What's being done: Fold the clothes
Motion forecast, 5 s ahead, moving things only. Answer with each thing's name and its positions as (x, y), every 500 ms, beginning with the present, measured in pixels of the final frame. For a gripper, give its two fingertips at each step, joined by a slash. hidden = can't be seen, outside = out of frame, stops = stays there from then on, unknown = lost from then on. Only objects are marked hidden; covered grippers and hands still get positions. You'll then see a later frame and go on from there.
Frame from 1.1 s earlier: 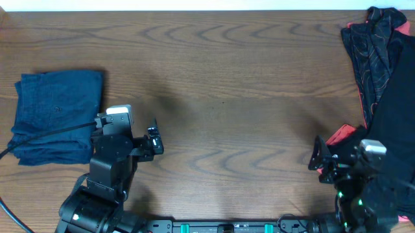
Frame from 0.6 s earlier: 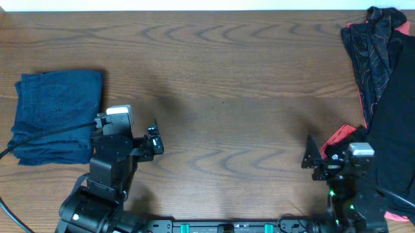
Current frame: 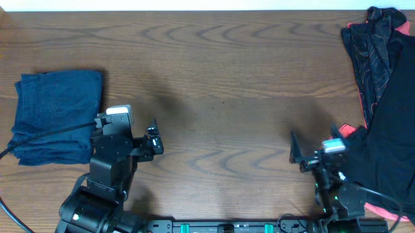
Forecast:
robot's left gripper: (118, 120)/(156, 118) (118, 120)/(156, 118) (118, 120)/(156, 118) (117, 124)/(154, 122) (101, 150)/(135, 141) (104, 136)/(135, 127) (106, 133)/(140, 127) stops

